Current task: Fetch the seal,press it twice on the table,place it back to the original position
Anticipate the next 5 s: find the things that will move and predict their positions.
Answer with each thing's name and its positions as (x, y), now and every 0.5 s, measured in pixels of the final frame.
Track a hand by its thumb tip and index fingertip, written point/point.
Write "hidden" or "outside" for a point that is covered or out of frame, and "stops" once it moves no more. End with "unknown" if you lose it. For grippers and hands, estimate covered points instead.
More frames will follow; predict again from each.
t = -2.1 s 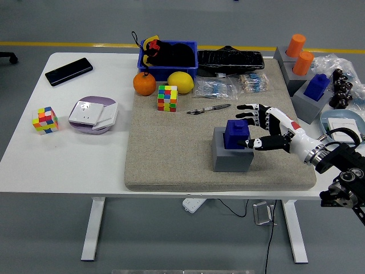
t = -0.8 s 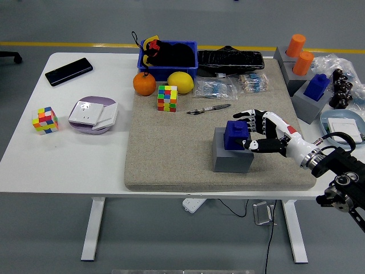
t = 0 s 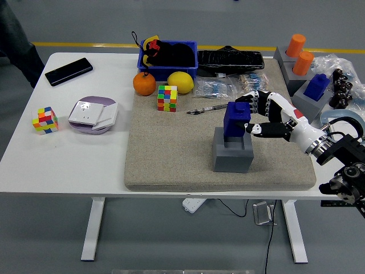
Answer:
blue block seal: (237, 120) (265, 105) (278, 120) (279, 138) (278, 134) (257, 117) (236, 124) (231, 127) (234, 130) (237, 133) (238, 133)
five-fingered robot hand: (237, 124)/(236, 101) (264, 108)/(266, 87) (277, 123)/(281, 104) (277, 140)/(282, 123) (277, 136)/(282, 119) (256, 121)/(260, 100) (237, 128)/(238, 107) (232, 131)/(232, 110) (235, 134)/(234, 113) (238, 135)/(238, 116) (240, 136)/(239, 116)

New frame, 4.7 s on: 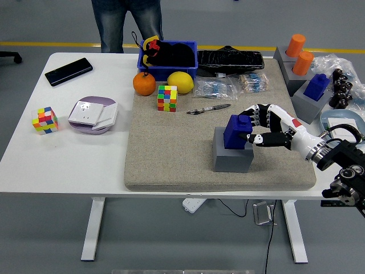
five-fingered robot hand: (240, 135)/(239, 115) (240, 137)/(239, 117) (239, 138)/(238, 118) (237, 139)/(236, 119) (236, 145)/(234, 115) (235, 142)/(234, 109) (236, 136)/(236, 105) (251, 121)/(251, 95) (279, 101)/(278, 79) (306, 86)/(302, 69) (313, 89)/(305, 74)

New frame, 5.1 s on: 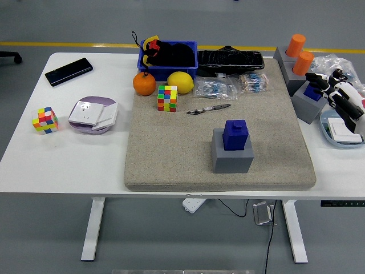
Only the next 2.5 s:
five-fingered robot hand: (314, 90)/(306, 75) (320, 84)/(313, 68) (324, 83)/(317, 66) (327, 81)/(321, 64) (330, 82)/(325, 63) (331, 83)/(326, 64)

